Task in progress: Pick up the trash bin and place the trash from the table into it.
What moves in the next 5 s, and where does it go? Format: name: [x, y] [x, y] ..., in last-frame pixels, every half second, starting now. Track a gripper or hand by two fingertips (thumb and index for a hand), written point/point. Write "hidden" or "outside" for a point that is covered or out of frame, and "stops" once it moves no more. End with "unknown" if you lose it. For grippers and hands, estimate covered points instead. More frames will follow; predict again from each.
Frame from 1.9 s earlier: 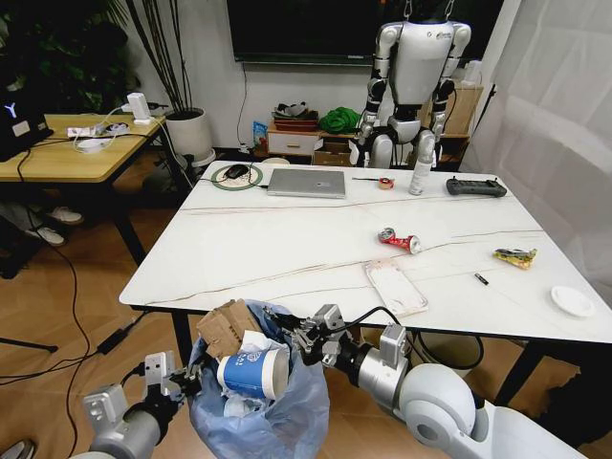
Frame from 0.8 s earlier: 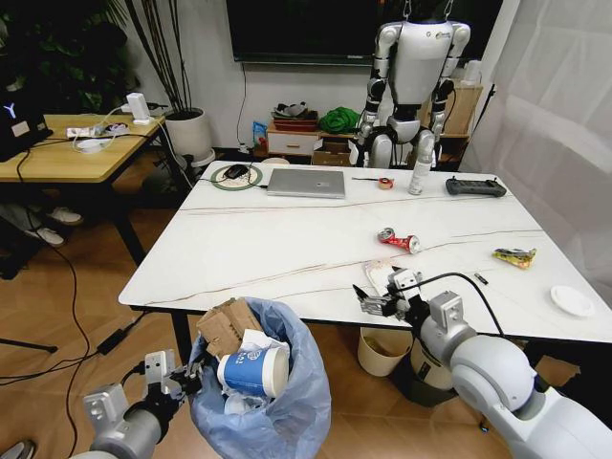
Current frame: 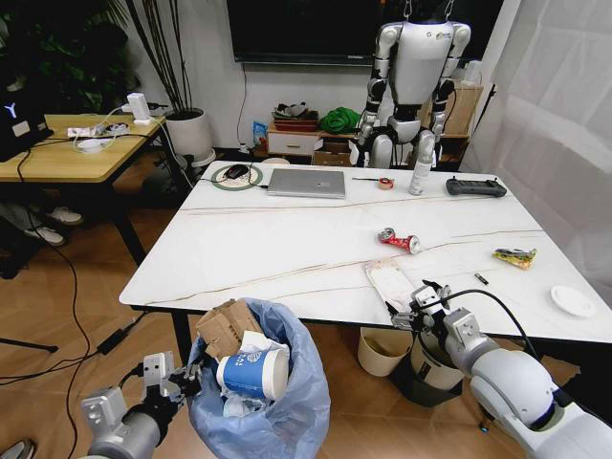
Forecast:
flat pale pink package: [396, 287] [396, 287] [396, 286] [395, 284] [389, 281] [365, 256] [324, 262] [279, 297] [233, 332] [227, 337] [231, 336]
robot's right gripper: [421, 284]/[389, 303] [426, 286]/[395, 304] [426, 283]/[397, 300] [414, 289]/[401, 296] [404, 293]/[404, 293] [388, 270]/[388, 270] [315, 280]/[315, 280] [254, 327]/[254, 327] [251, 352]/[251, 352] stops

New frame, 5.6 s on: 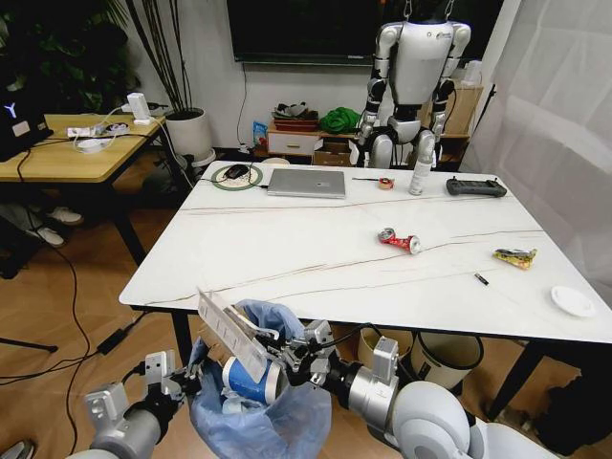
flat pale pink package: [235, 335] [232, 337] [228, 339] [228, 342] [229, 346] [231, 343] [231, 343] [232, 346] [233, 355] [234, 362] [235, 362]
robot's right gripper: [262, 339]/[262, 339] [265, 325]/[265, 325] [253, 352]/[253, 352] [256, 358]/[256, 358] [256, 359]/[256, 359] [258, 355]/[258, 355] [262, 353]/[252, 361] [276, 347]/[248, 372] [298, 333]/[265, 360] [330, 282]/[297, 299] [382, 245]/[348, 251]

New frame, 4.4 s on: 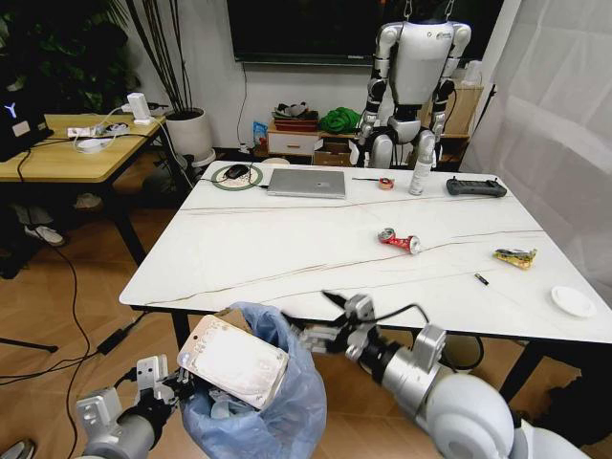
crushed red can: [399, 241] [399, 241] [399, 241] [399, 241] [399, 241] [401, 240] [402, 239] [403, 236] [399, 227] [345, 252] [259, 300]
robot's right gripper: [318, 299]/[284, 319] [373, 247]/[340, 255] [413, 237]/[381, 239] [413, 237]/[386, 239] [426, 232]/[398, 233] [428, 237]/[400, 238] [423, 245]/[404, 245] [421, 245]/[408, 244] [426, 236]/[412, 236] [369, 220]/[355, 222] [269, 297]/[254, 307]

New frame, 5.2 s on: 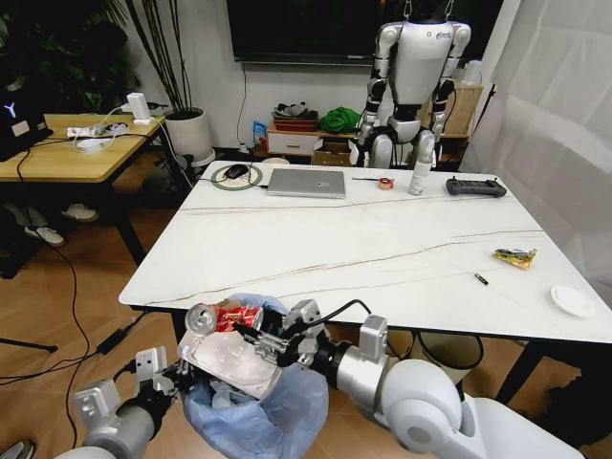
trash bin with blue liner: [255, 380] [257, 382] [254, 388] [255, 386] [255, 384] [257, 382] [257, 382] [256, 383] [259, 392] [262, 390] [264, 390]
flat pale pink package: [232, 355] [231, 358] [237, 365] [236, 363] [235, 361] [235, 359] [238, 360] [237, 363] [244, 374] stops
crushed red can: [225, 319] [227, 342] [234, 355] [231, 350] [228, 373] [224, 372] [226, 374] [225, 379] [230, 389] stops
small black battery: [481, 279] [481, 279] [481, 279] [481, 279] [481, 279] [481, 279] [481, 279] [481, 279] [481, 279] [481, 279] [463, 279]
robot's left gripper: [197, 352]/[197, 352] [199, 353]/[199, 353] [198, 355]/[198, 355] [197, 354]/[198, 354] [197, 353]/[197, 353] [198, 354]/[198, 354] [199, 354]/[199, 354] [197, 357]/[197, 357] [202, 365]/[202, 365] stops
robot's right gripper: [257, 315]/[241, 326] [256, 336]/[241, 349] [264, 347]/[249, 361] [262, 341]/[247, 356] [272, 334]/[241, 364] [276, 322]/[243, 353] [346, 246]/[311, 257] [445, 267]/[407, 266] [480, 313]/[440, 306] [470, 322]/[432, 315] [469, 322]/[431, 315]

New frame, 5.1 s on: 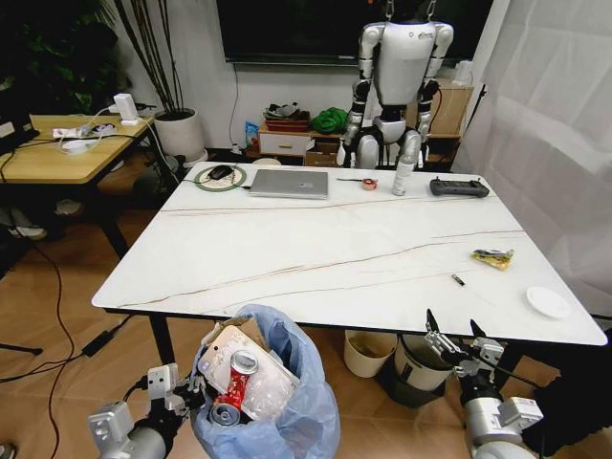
flat pale pink package: [248, 373] [249, 373] [249, 373] [249, 373] [248, 373] [243, 373] [239, 380] stops
crushed red can: [235, 388] [235, 388] [236, 388] [236, 388] [235, 388] [230, 389] [227, 396] stops
small black battery: [458, 279] [437, 279] [415, 279] [395, 280] [380, 279] stops
human hand: outside outside [584, 427]/[590, 439] [568, 430]/[575, 442] [551, 428]/[557, 440] outside outside outside outside outside outside
robot's left gripper: [207, 365]/[207, 365] [208, 364]/[208, 364] [208, 364]/[208, 364] [208, 365]/[208, 365] [207, 365]/[207, 365] [201, 366]/[201, 366] [196, 374]/[197, 374] stops
robot's right gripper: [469, 322]/[432, 314] [469, 322]/[432, 315] [468, 322]/[431, 315] [465, 320]/[428, 314] [458, 310]/[420, 309] [434, 261]/[398, 265] [411, 272]/[380, 280] [400, 273]/[370, 281] [397, 279]/[368, 288] [389, 280]/[372, 285] [384, 286]/[383, 286]

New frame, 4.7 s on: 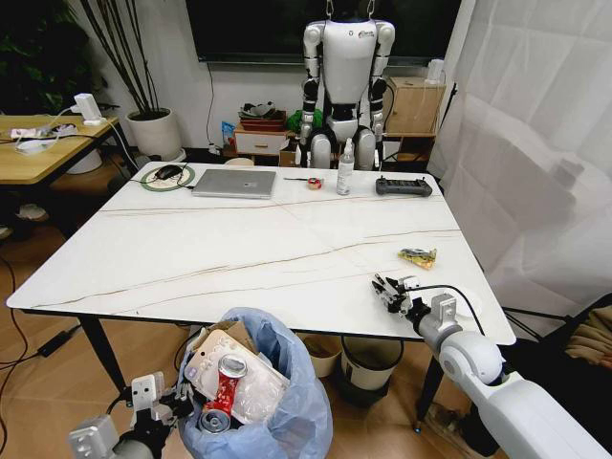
small black battery: [380, 279] [380, 281] [348, 257] [289, 313] [273, 332] hidden hidden hidden hidden hidden hidden
robot's right gripper: [387, 283]/[376, 286] [383, 288]/[383, 288] [362, 255]/[362, 255] [292, 322]/[291, 322] [284, 341]/[284, 342] [282, 347]/[280, 348] [306, 306]/[287, 322] [390, 267]/[356, 278] [436, 278]/[401, 285] [452, 290]/[417, 293] [453, 297]/[428, 298]

